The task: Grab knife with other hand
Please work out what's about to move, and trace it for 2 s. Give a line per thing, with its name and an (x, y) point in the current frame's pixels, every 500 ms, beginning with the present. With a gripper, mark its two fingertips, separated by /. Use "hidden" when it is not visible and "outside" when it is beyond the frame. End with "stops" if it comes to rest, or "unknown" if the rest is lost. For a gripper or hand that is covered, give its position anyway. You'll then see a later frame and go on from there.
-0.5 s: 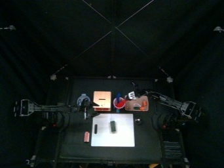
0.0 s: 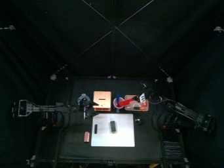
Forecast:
red plastic knife: (127, 102) (123, 109) (121, 111) (120, 112) (118, 113)
left gripper: (99, 106)/(100, 114) (99, 106)/(100, 114) (104, 108)/(104, 116) (109, 110)/(109, 117) (113, 112)/(113, 119)
right gripper: (132, 99)/(133, 100) (127, 108)/(127, 109) (125, 109)/(125, 110) (123, 110)/(123, 112) (121, 112)/(121, 113)

